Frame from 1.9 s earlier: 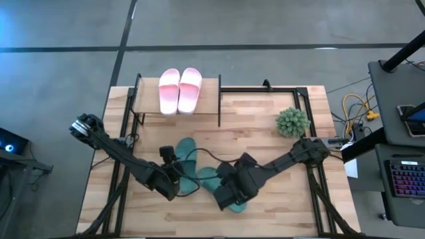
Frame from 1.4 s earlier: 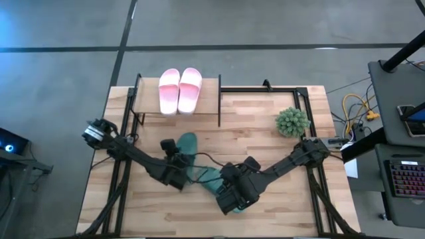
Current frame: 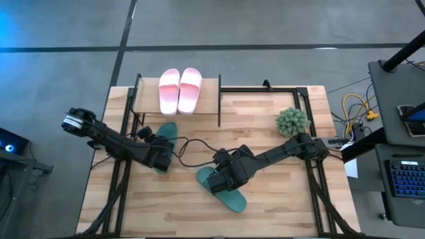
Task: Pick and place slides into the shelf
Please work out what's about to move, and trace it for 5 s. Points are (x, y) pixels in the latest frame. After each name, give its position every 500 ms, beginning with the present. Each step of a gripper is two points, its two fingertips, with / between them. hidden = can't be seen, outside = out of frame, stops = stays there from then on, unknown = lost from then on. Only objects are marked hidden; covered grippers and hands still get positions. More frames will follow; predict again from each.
teal slide sandal: (221, 189) (221, 189) (221, 189) (221, 189) (221, 189) (207, 170) (196, 157) (188, 151) stops
robot's left gripper: (160, 139)/(163, 142) (163, 140)/(167, 145) (163, 143)/(165, 149) (163, 144)/(166, 150) (163, 145)/(166, 150) (163, 146)/(165, 152) (163, 153)/(164, 157) (163, 154)/(164, 157) (162, 154)/(163, 157) (162, 154)/(163, 157) (155, 168)/(156, 171)
robot's right gripper: (223, 162)/(230, 157) (227, 175)/(232, 168) (233, 198)/(233, 190) (224, 189)/(224, 181) (220, 185)/(219, 178) (207, 160)/(207, 159) (199, 142)/(199, 142) (190, 140)/(191, 139) (194, 146)/(196, 140) (193, 170)/(194, 167) (193, 183)/(193, 183)

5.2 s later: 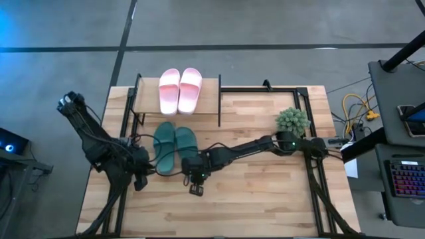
teal slide sandal: (165, 147) (165, 147) (165, 147) (165, 147) (165, 147) (165, 147) (164, 142) (163, 137) (162, 133) stops
teal slide sandal: (187, 152) (186, 142) (183, 129) (183, 122) stops
robot's left gripper: (154, 169)/(155, 172) (154, 171)/(155, 174) (155, 171)/(156, 173) (155, 168)/(156, 171) (162, 185)/(162, 189) (166, 179)/(166, 179) (164, 164)/(164, 164) (167, 161)/(168, 161) (158, 148)/(158, 149) (161, 153)/(161, 153) (164, 156)/(164, 156)
robot's right gripper: (192, 182)/(192, 182) (189, 175)/(189, 175) (189, 152)/(189, 152) (183, 152)/(183, 152) (193, 147)/(193, 147) (196, 146)/(196, 146) (197, 148)/(197, 148) (197, 147)/(197, 147) (198, 146)/(198, 146) stops

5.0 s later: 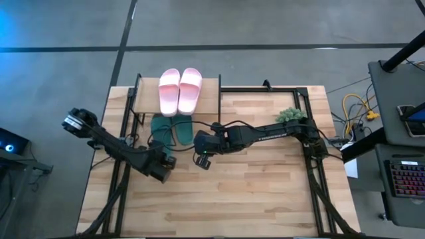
robot's left gripper: (164, 156)/(164, 156) (156, 149)/(156, 149) (167, 145)/(167, 145) (185, 138)/(185, 138) (191, 141)/(191, 141) (183, 137)/(183, 137) (191, 137)/(191, 137) (181, 141)/(181, 141) (184, 137)/(184, 137) (170, 140)/(170, 140) (160, 149)/(160, 149)

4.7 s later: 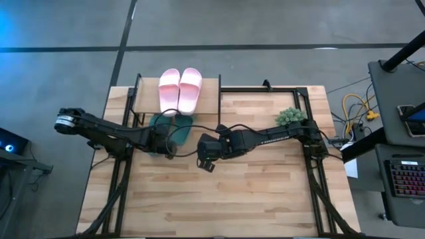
teal slide sandal: (159, 131) (160, 129) (159, 127) (157, 126) (155, 124) (161, 124) (162, 124) stops
robot's left gripper: (164, 145)/(164, 145) (160, 150)/(160, 150) (162, 148)/(162, 148) (168, 144)/(168, 144) (175, 144)/(175, 144) (159, 147)/(159, 147) (152, 143)/(152, 143) (155, 144)/(155, 144) (156, 144)/(156, 144) (158, 140)/(159, 140) (162, 133)/(162, 133)

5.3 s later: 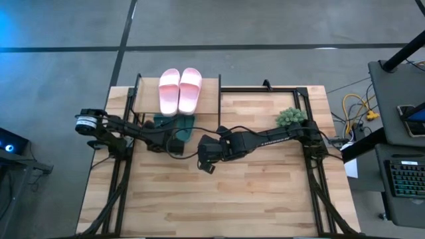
robot's left gripper: (165, 130)/(165, 130) (169, 133)/(169, 133) (159, 143)/(159, 143) (161, 142)/(161, 142) (167, 136)/(167, 137) (162, 138)/(162, 138) (156, 142)/(156, 142) (164, 142)/(164, 142) (162, 144)/(163, 144) (157, 139)/(157, 139) (155, 143)/(155, 143)

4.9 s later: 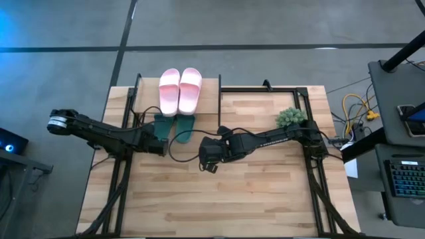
robot's left gripper: (155, 142)/(156, 142) (155, 144)/(155, 144) (153, 146)/(153, 146) (152, 144)/(152, 144) (157, 142)/(157, 142) (158, 140)/(158, 140) (181, 145)/(181, 145) (188, 147)/(188, 147) (192, 138)/(192, 138) (194, 143)/(194, 143) (177, 137)/(177, 137)
robot's right gripper: (210, 148)/(210, 148) (210, 148)/(210, 148) (212, 148)/(212, 148) (212, 148)/(212, 148) (213, 148)/(213, 148) (213, 148)/(213, 148) (213, 148)/(213, 148) (213, 147)/(213, 147) (213, 147)/(213, 147) (213, 147)/(213, 147) (220, 137)/(220, 137)

